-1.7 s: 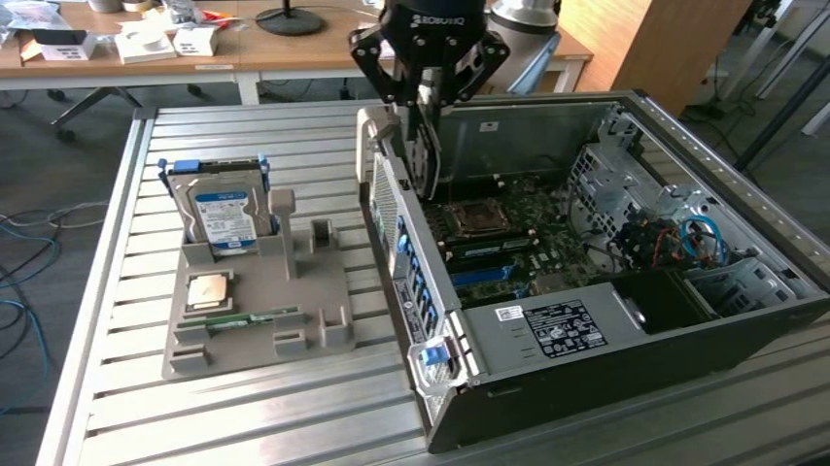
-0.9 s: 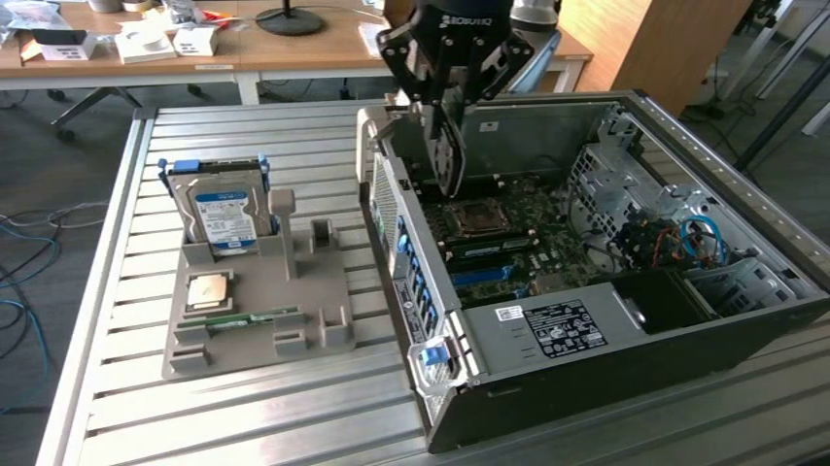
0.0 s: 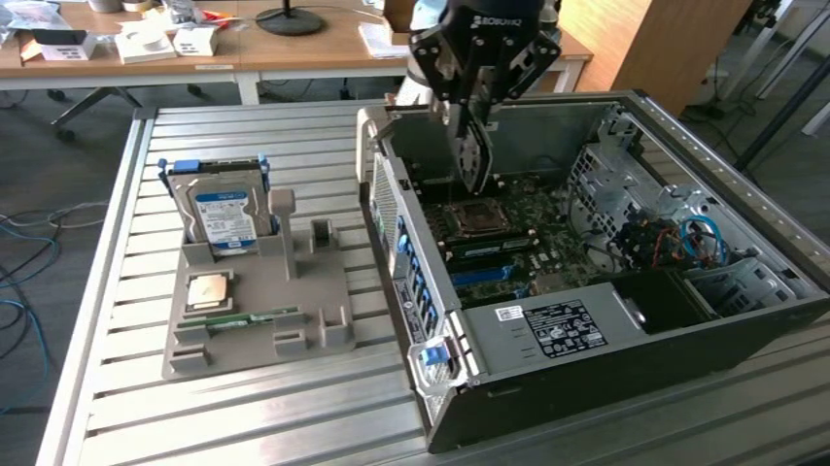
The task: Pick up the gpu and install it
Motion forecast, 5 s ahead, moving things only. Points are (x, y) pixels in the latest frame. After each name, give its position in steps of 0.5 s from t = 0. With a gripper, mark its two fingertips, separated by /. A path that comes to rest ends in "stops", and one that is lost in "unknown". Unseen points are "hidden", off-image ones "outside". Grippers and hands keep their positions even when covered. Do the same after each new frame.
graphics card: (471, 136) (481, 135) (491, 134) (500, 133) (510, 132) (521, 131) (532, 129) (545, 127) (554, 126) (562, 125) (566, 125)
gripper: (472, 131)/(456, 132) (484, 130)/(469, 131) (496, 129)/(480, 130) (506, 128)/(491, 129) (516, 128)/(501, 128) (526, 127)/(511, 128) (538, 126)/(523, 127) (551, 125)/(536, 126) (563, 124)/(549, 125) (572, 123)/(558, 124) (577, 123)/(563, 123)

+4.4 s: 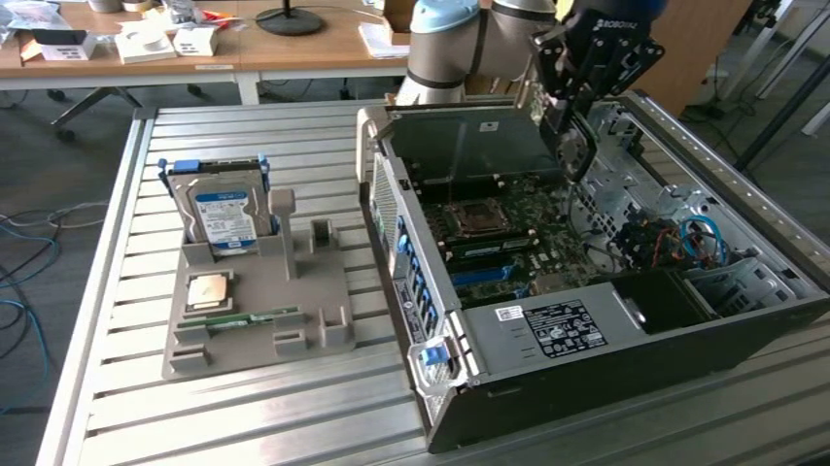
graphics card: (562, 126) (566, 125) (570, 124) (574, 124) (578, 123) (580, 123) (585, 122) (590, 122) stops
gripper: (571, 123)/(557, 124) (576, 123)/(562, 123) (580, 123)/(566, 123) (583, 122)/(569, 123) (588, 122)/(575, 123) (592, 121)/(579, 122) (593, 121)/(580, 122) (604, 121)/(591, 122) (605, 121)/(593, 123) stops

